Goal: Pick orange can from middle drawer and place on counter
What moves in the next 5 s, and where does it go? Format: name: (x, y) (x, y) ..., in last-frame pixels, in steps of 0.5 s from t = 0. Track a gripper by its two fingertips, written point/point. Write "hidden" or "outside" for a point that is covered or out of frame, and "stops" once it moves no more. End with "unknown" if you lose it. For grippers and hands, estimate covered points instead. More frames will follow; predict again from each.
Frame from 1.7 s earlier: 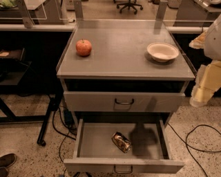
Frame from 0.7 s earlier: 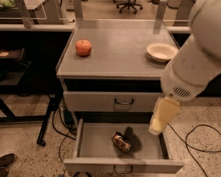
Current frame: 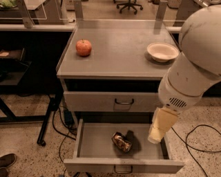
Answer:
robot gripper with yellow fingers: (153, 141)/(159, 122) (138, 146)/(144, 129) (132, 148)/(138, 132) (130, 150)/(136, 133) (127, 153)/(133, 137) (128, 151)/(134, 137) (128, 151)/(133, 137) (128, 152)/(133, 138) (129, 152)/(134, 139) (126, 154)/(130, 140) (118, 155)/(123, 140)

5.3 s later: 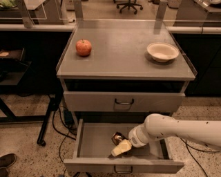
robot gripper with yellow fingers: (114, 154)/(118, 139) (114, 151)/(119, 137) (114, 150)/(119, 137) (109, 151)/(114, 138) (108, 148)/(114, 137) (109, 147)/(115, 136) (112, 150)/(117, 137) (116, 150)/(121, 138) (120, 148)/(124, 140) stops

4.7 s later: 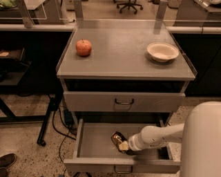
orange can: (121, 142) (122, 142) (126, 139) (132, 136) (135, 135) (137, 134) (142, 133) (143, 129) (150, 122) (151, 115) (153, 103)
robot gripper with yellow fingers: (120, 148)/(124, 140) (122, 147)/(126, 139) (125, 146)/(130, 138) (130, 143)/(136, 136) (133, 142)/(139, 134) (135, 141)/(142, 134) (141, 141)/(147, 133) (141, 138)/(148, 130) (147, 131)/(155, 123) (148, 125)/(156, 117) (150, 114)/(160, 105)

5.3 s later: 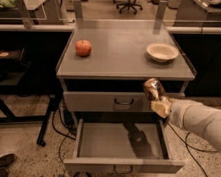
orange can: (156, 94) (154, 89) (150, 70) (146, 65) (139, 53) (140, 52) (138, 48) (133, 44) (127, 46) (124, 51) (120, 54)
robot gripper with yellow fingers: (152, 105)/(163, 97) (151, 100)/(162, 92) (146, 82)/(157, 73) (143, 76)/(153, 67) (137, 63)/(147, 54) (138, 62)/(148, 53) (136, 58)/(146, 49) (132, 53)/(140, 44) (126, 54)/(133, 44) (124, 58)/(129, 49) (120, 61)/(126, 51)

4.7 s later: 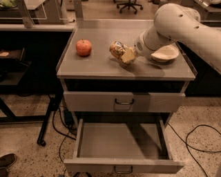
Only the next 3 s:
orange can: (123, 53) (119, 55) (118, 56) (117, 56) (116, 56) (117, 56) (118, 54)
robot gripper with yellow fingers: (123, 60)/(128, 50) (119, 61)/(124, 52) (118, 62)/(123, 52) (117, 63)/(122, 53) (117, 63)/(122, 53) (114, 65)/(121, 52) (109, 68)/(118, 48)

